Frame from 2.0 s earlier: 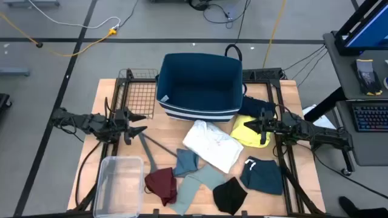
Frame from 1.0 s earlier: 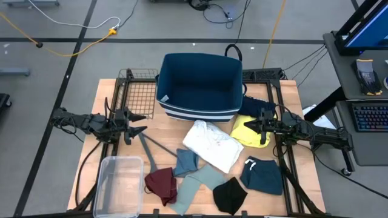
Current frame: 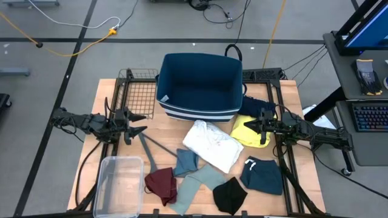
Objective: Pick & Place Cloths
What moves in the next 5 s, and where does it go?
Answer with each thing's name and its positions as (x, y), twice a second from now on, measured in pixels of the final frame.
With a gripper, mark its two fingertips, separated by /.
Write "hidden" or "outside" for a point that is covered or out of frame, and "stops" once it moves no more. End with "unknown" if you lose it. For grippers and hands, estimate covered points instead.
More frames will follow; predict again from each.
robot's right gripper: (244, 125)/(244, 125) (244, 125)/(244, 124) (244, 124)/(244, 124) (244, 123)/(244, 123) (243, 133)/(243, 133) (243, 162)/(243, 162) (243, 180)/(243, 180) (236, 184)/(237, 179) (232, 185)/(234, 177) (232, 185)/(234, 177) (236, 181)/(237, 174)

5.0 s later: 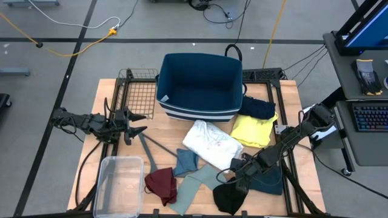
black cloth: (230, 196) (229, 197) (228, 198) (226, 200) (226, 201) (232, 196) (233, 182) (230, 159) (232, 152) (235, 153) (237, 155)
robot's left gripper: (146, 117)/(147, 127) (146, 117)/(147, 127) (146, 117)/(147, 127) (146, 117)/(147, 127) (146, 117)/(147, 127) (146, 115)/(146, 125) (145, 115)/(145, 124) (145, 114)/(143, 122) (147, 117)/(143, 126) (166, 123)/(162, 136) (195, 136)/(191, 152)
robot's right gripper: (236, 181)/(237, 174) (234, 189)/(236, 182) (231, 189)/(233, 183) (231, 191)/(232, 184) (232, 187)/(233, 184) (234, 184)/(234, 184) (233, 171)/(233, 171) (238, 151)/(238, 151) (240, 147)/(240, 147) (240, 145)/(240, 145) (247, 153)/(247, 153)

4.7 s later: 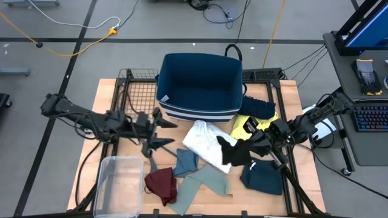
black cloth: (236, 152) (237, 157) (238, 163) (234, 162) (227, 153) (216, 156) (180, 156) (148, 156) (125, 163) (118, 174) (122, 177)
robot's left gripper: (178, 127)/(175, 141) (208, 144)/(203, 159) (227, 154)/(222, 169) (231, 155)/(226, 170) (232, 150)/(229, 162) (221, 170)/(221, 170) (190, 164)/(190, 164) (155, 154)/(155, 154) (123, 172)/(123, 172) (118, 183)/(118, 183) (121, 182)/(121, 182)
robot's right gripper: (244, 147)/(244, 147) (245, 156)/(245, 156) (243, 157)/(243, 157) (240, 152)/(240, 152) (235, 144)/(235, 144) (235, 140)/(234, 139) (233, 155)/(229, 149) (235, 156)/(232, 151) (234, 155)/(231, 150) (233, 151)/(230, 147) (233, 151)/(230, 147)

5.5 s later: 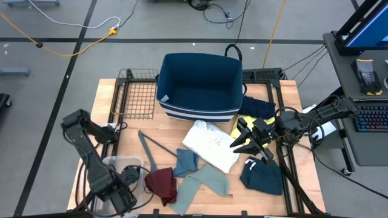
black cloth: (123, 184) (126, 188) (127, 190) stops
robot's left gripper: (120, 187)/(120, 188) (118, 191)/(119, 192) (118, 189)/(121, 194) (114, 186)/(120, 194) (136, 165)/(140, 173) (145, 149)/(149, 158) (140, 152)/(143, 163) (136, 159)/(138, 169) stops
robot's right gripper: (233, 151)/(230, 147) (233, 152)/(230, 147) (233, 152)/(230, 147) (230, 153)/(227, 149) (233, 162)/(230, 158) (233, 177)/(229, 173) (219, 185)/(217, 180) (210, 193)/(207, 186) (208, 186)/(204, 176) (209, 178)/(205, 168) (209, 177)/(205, 168)

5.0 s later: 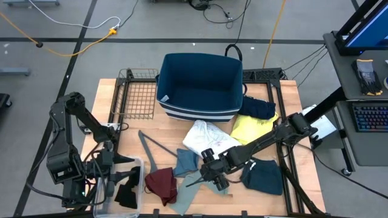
grey-green cloth: (196, 187) (196, 187) (196, 187) (196, 187) (195, 178) (194, 170) (193, 163) (191, 163) (195, 161) (195, 160) (186, 165)
robot's left gripper: (135, 160)/(136, 171) (135, 160)/(136, 171) (135, 161)/(136, 172) (135, 161)/(136, 172) (135, 162)/(136, 173) (147, 157)/(149, 168) (170, 162)/(169, 174) (188, 167)/(185, 181) (201, 158)/(199, 176) (203, 155)/(202, 171) (200, 168)/(200, 169)
robot's right gripper: (209, 177)/(205, 168) (208, 176)/(204, 167) (209, 175)/(207, 170) (208, 174)/(208, 174) (205, 168)/(205, 168) (207, 157)/(207, 157) (197, 161)/(197, 161) (195, 162)/(195, 162) (195, 162)/(195, 162) (190, 161)/(190, 161) (189, 162)/(189, 161)

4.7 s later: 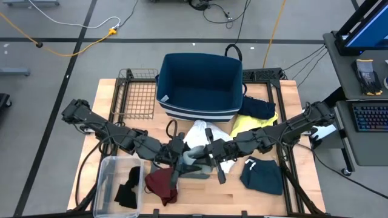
grey-green cloth: (195, 159) (180, 169) (165, 178) (148, 182) (127, 179) (117, 179) (115, 180) (117, 181) (119, 182) (122, 181) (125, 180)
robot's left gripper: (202, 158)/(201, 168) (198, 172)/(198, 173) (179, 181)/(179, 182) (147, 186)/(147, 187) (125, 183)/(126, 183) (123, 174)/(124, 174) (125, 181)/(125, 182) (125, 181)/(125, 182) (125, 181)/(126, 183) (120, 180)/(127, 186) (120, 178)/(127, 186)
robot's right gripper: (189, 161)/(189, 161) (190, 163)/(189, 160) (197, 175)/(195, 166) (203, 172)/(201, 164) stops

